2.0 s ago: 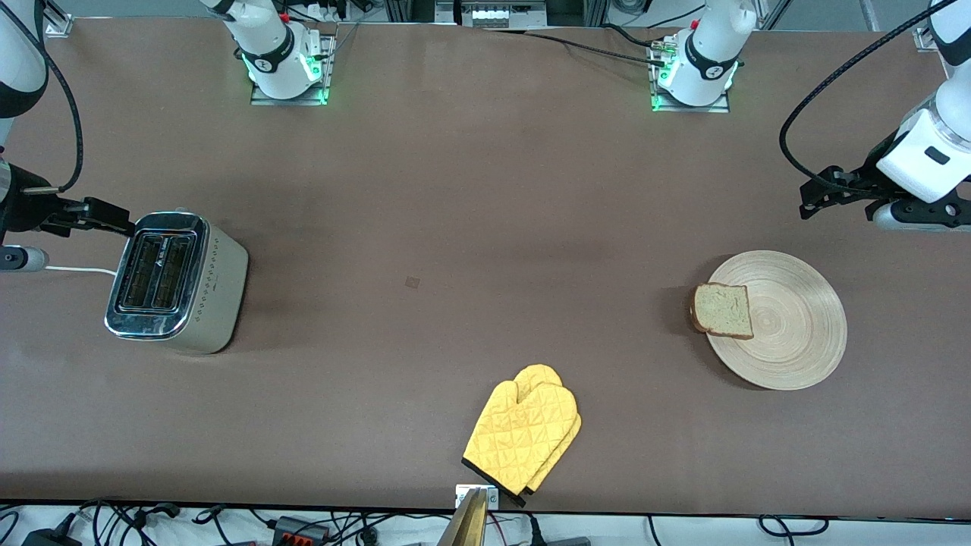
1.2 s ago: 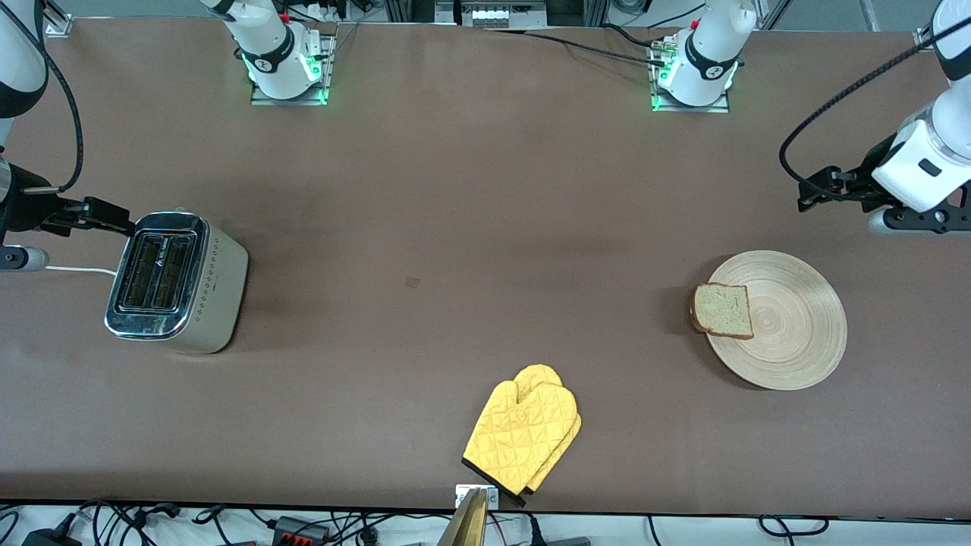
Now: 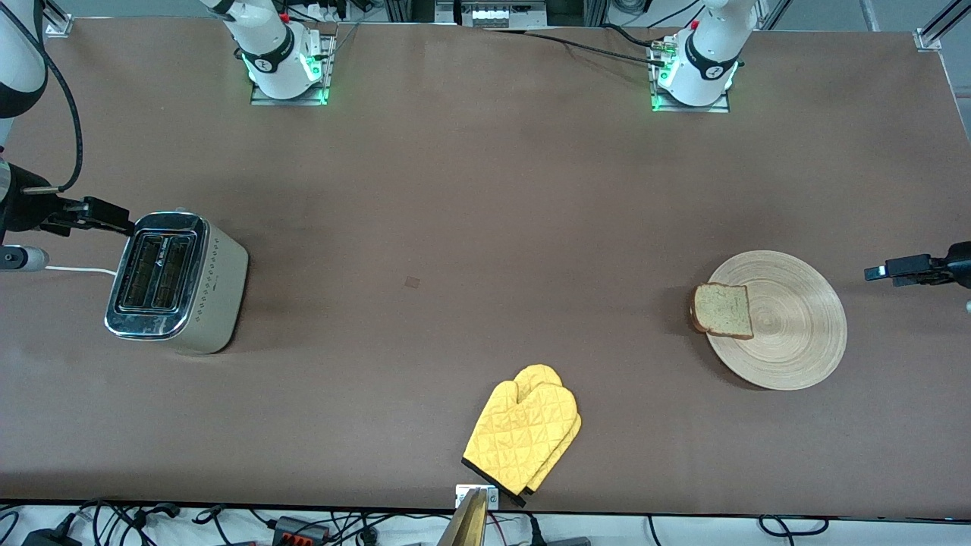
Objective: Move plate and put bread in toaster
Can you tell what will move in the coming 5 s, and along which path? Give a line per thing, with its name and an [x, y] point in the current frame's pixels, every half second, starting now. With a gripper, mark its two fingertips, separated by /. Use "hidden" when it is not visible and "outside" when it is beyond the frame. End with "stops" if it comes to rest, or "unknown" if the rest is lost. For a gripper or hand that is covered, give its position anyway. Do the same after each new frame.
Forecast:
round wooden plate: [775, 320] [775, 320] [775, 320] [775, 320] [775, 320] [777, 320] [762, 320] [739, 323] [636, 335] [534, 311] [477, 287]
slice of bread: [722, 309] [722, 309] [722, 309] [722, 309] [722, 309] [721, 309] [706, 310] [682, 313] [578, 326] [479, 305] [425, 281]
robot's left gripper: [870, 275]/[897, 281] [837, 298]/[854, 307] [839, 307]/[850, 311] [836, 314]/[841, 316] [827, 314]/[829, 316] [823, 313]/[823, 313] [823, 309]/[824, 310] [791, 316]/[791, 316] [688, 331]/[688, 331] [589, 303]/[590, 304] [530, 282]/[532, 283]

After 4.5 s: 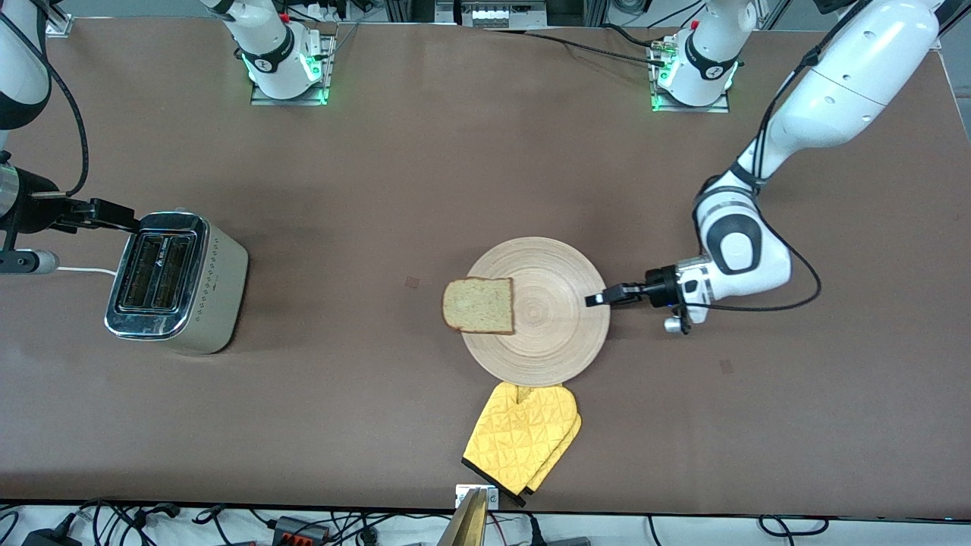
round wooden plate: [534, 311] [477, 287] [463, 276] stops
slice of bread: [479, 305] [425, 281] [413, 267] stops
robot's left gripper: [589, 303]/[590, 304] [530, 282]/[532, 283] [515, 272]/[516, 273] [514, 276]/[519, 278] [535, 289]/[551, 299] [616, 306]/[631, 330] [707, 284]/[717, 316] [766, 249]/[788, 273] [782, 232]/[839, 242] [809, 243]/[870, 243] [808, 213]/[868, 212]
robot's right gripper: [87, 232]/[141, 232] [90, 231]/[144, 231] [92, 228]/[146, 227] [93, 228]/[147, 227] [111, 228]/[165, 226] [178, 240]/[221, 235] [226, 255]/[267, 257] [265, 256]/[305, 259] [306, 254]/[341, 262] [341, 261]/[374, 269] [359, 265]/[388, 270]

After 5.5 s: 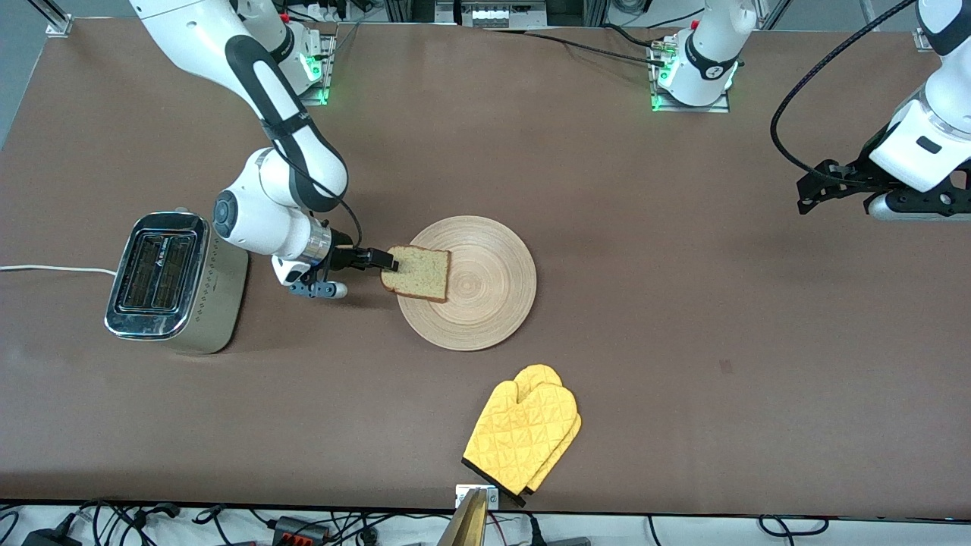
slice of bread: [416, 273] [415, 273] [415, 273] [414, 273] [416, 276] [418, 279] [411, 280] [346, 265] [281, 250] [181, 238] [125, 240]
robot's right gripper: [367, 267]/[396, 268] [370, 266]/[400, 267] [377, 268]/[398, 268] [382, 268]/[396, 268] [383, 268]/[395, 269] [390, 271]/[393, 271] [391, 273]/[394, 274] [323, 264]/[326, 264] [249, 249]/[253, 248] [151, 239]/[157, 238] [90, 239]/[96, 239]

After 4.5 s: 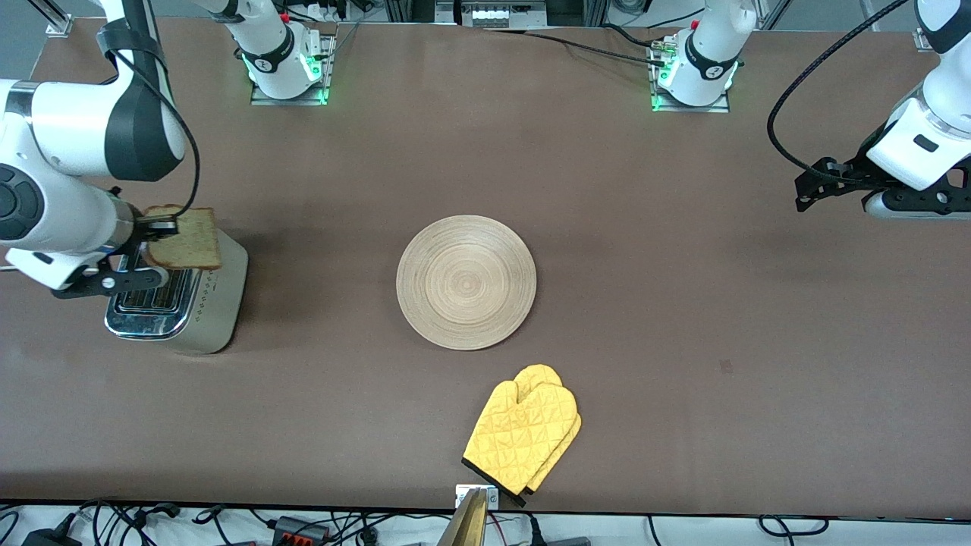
slice of bread: [181, 238] [125, 240] [131, 250] [141, 262] [152, 276] [156, 278] [160, 274] stops
robot's right gripper: [152, 239]/[157, 238] [90, 239]/[96, 239] [101, 251]/[107, 250] [111, 265]/[117, 265] [126, 281]/[132, 281] [132, 282]/[137, 282] [127, 284]/[153, 282] [109, 267]/[171, 263] [121, 256]/[181, 248] [118, 244]/[172, 234] [121, 247]/[177, 234]

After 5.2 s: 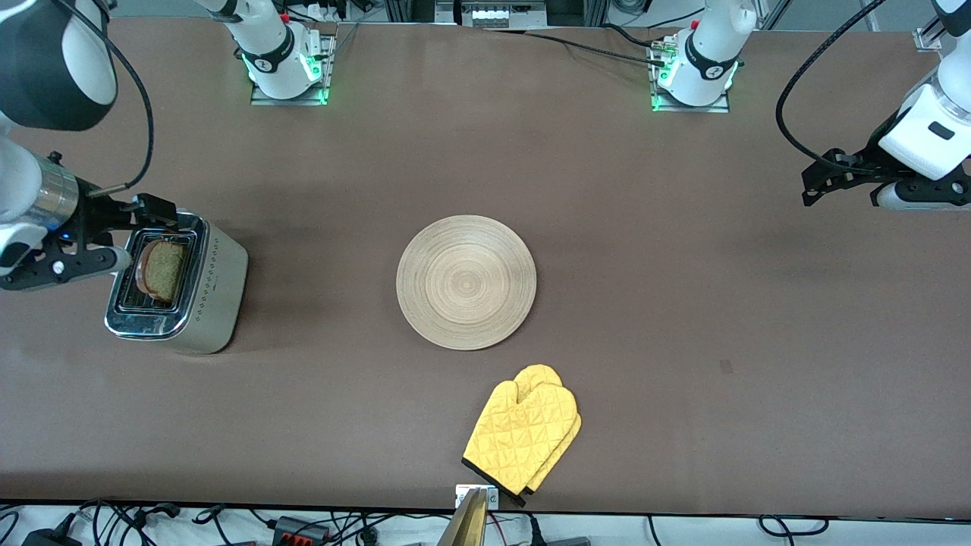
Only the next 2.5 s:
robot's right gripper: [120, 245]/[177, 231] [112, 215]/[168, 213] [108, 206]/[165, 205] [104, 209]/[160, 210] [103, 206]/[159, 206] [104, 200]/[160, 201]

